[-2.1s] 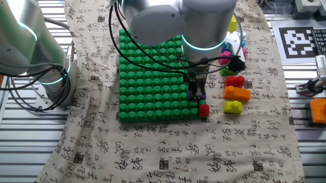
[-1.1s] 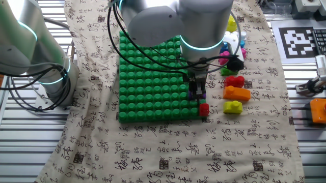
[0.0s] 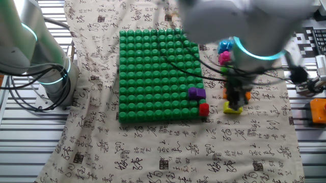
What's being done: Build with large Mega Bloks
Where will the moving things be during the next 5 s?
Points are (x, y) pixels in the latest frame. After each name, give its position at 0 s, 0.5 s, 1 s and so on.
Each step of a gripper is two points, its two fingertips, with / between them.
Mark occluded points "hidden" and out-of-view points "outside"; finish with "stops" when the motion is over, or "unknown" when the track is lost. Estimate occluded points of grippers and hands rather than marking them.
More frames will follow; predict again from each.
yellow block with one stud: (233, 107) (233, 107) (233, 107) (233, 107) (233, 107) (233, 107) (233, 107) (233, 107) (231, 104) (228, 96) (225, 88)
gripper: (230, 94)/(232, 105) (235, 96)/(237, 106) (235, 94)/(238, 109) (235, 96)/(238, 107) (235, 94)/(238, 109) (238, 97)/(240, 110) (238, 100)/(240, 110) (237, 100)/(239, 110) (237, 101)/(238, 109) (237, 100)/(238, 106) (233, 85)/(234, 91)

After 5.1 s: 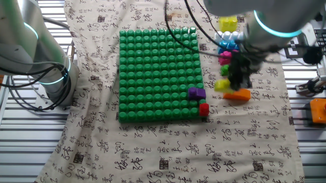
yellow block with one stud: (224, 86) (210, 73) (209, 71) (209, 71) (208, 71) (204, 73) (196, 75) (193, 76) stops
gripper: (230, 81)/(231, 87) (215, 67)/(215, 73) (214, 65)/(215, 71) (215, 66)/(216, 72) (216, 66)/(216, 72) (202, 63)/(203, 69) (197, 68)/(198, 73) (194, 71)/(195, 76) stops

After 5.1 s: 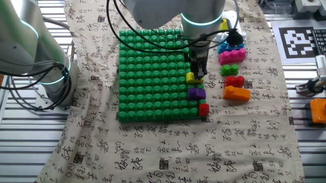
gripper: (196, 71)/(197, 77) (196, 72)/(197, 78) (196, 73)/(197, 78) (196, 73)/(197, 78) (196, 73)/(197, 79) (195, 72)/(197, 82) (194, 64)/(196, 74) (197, 66)/(199, 75) (196, 66)/(198, 75) (195, 66)/(197, 75) (207, 69)/(209, 80)

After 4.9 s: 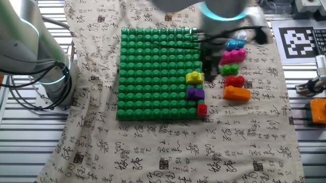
gripper: (205, 68)/(207, 80) (215, 75)/(217, 85) (219, 79)/(221, 90) (219, 80)/(221, 90) (220, 80)/(221, 90) (224, 81)/(224, 91) (234, 87)/(235, 97) (234, 84)/(234, 94) (231, 86)/(232, 95) stops

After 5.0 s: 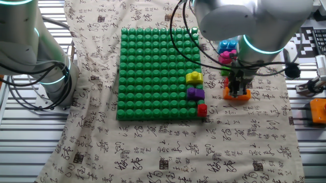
long orange block: (237, 94) (233, 84) (226, 72) (223, 69) (222, 68) (219, 65) (216, 62) (211, 59) (204, 59) (197, 58) (193, 58)
gripper: (231, 86)/(231, 92) (228, 77)/(229, 82) (216, 62)/(217, 68) (216, 61)/(217, 67) (216, 61)/(216, 67) (216, 61)/(217, 67) (215, 60)/(216, 66) (199, 50)/(200, 55) (189, 49)/(190, 55) (185, 51)/(186, 57) (185, 51)/(185, 56)

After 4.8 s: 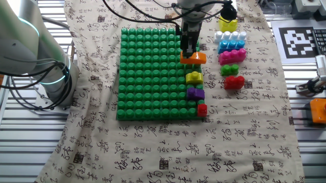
gripper: (185, 51)/(186, 56) (186, 51)/(186, 56) (185, 51)/(185, 56) (183, 53)/(183, 58) (182, 55)/(182, 60) stops

